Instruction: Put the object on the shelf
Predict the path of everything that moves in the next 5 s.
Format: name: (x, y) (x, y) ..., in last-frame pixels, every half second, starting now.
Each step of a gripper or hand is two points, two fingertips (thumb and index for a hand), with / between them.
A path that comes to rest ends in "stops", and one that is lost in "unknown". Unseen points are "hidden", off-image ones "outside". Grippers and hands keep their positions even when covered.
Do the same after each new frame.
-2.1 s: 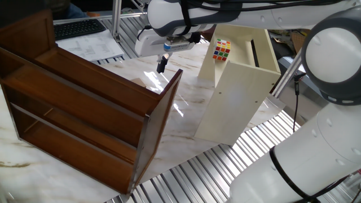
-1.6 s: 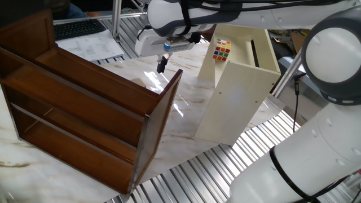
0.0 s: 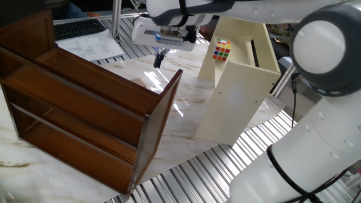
gripper: (157, 67)/(157, 67) (156, 66)/(156, 66) (154, 64)/(154, 64) (155, 63)/(155, 63) (155, 63)/(155, 63) (154, 63)/(154, 63) (154, 63)/(154, 63) (153, 60)/(153, 60) (153, 61)/(153, 61) (147, 66)/(147, 66) (141, 69)/(141, 69)

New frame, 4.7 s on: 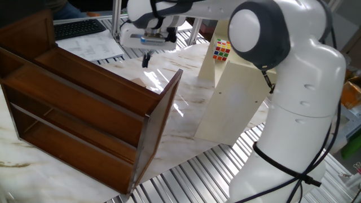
gripper: (145, 67)/(145, 67) (140, 70)/(140, 70) (139, 72)/(139, 72) (137, 77)/(137, 77) (137, 80)/(137, 80) (137, 81)/(137, 81) (137, 81)/(137, 81) (137, 81)/(137, 81) (146, 80)/(127, 81) (144, 82)/(126, 84) (144, 83)/(126, 85)

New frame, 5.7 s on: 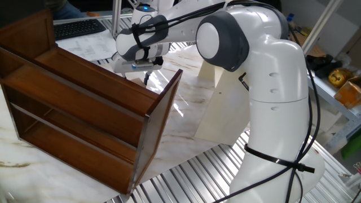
wooden cube: (137, 87) (137, 87) (136, 87) (136, 87) (137, 84) (138, 80) (137, 75) (136, 72) stops
gripper: (144, 85)/(126, 88) (144, 86)/(126, 88) (144, 86)/(126, 88) (144, 86)/(126, 88) (142, 84)/(130, 86) (144, 77)/(131, 78) (143, 73)/(130, 73) (143, 69)/(129, 69) stops

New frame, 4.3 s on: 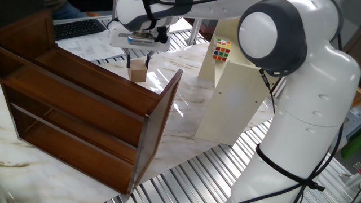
wooden cube: (138, 71) (138, 71) (138, 70) (138, 70) (133, 65) (130, 62) (128, 62) (128, 63) (127, 62) stops
gripper: (145, 69)/(131, 68) (145, 69)/(131, 68) (145, 68)/(130, 67) (145, 68)/(130, 68) (144, 63)/(129, 62) (139, 60)/(122, 58) (138, 60)/(120, 57) (137, 61)/(119, 58) stops

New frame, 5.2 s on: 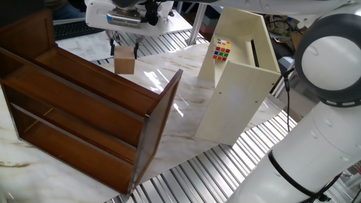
wooden cube: (124, 60) (121, 60) (111, 60) (103, 66) (100, 73) (98, 76) stops
gripper: (133, 58)/(115, 56) (133, 59)/(114, 57) (123, 57)/(103, 54) (114, 64)/(94, 59) (112, 71)/(92, 66) (109, 77)/(91, 70) (109, 77)/(91, 70) (111, 80)/(88, 70) (114, 80)/(87, 69) (117, 72)/(89, 61) (124, 62)/(93, 54)

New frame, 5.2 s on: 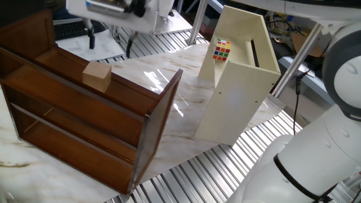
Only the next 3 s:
human hand: outside outside outside outside (59, 12)/(58, 17) (70, 14)/(69, 19) (85, 16)/(83, 22)
gripper: (126, 57)/(95, 50) (137, 47)/(107, 44) (147, 43)/(119, 43) (154, 40)/(129, 43) stops

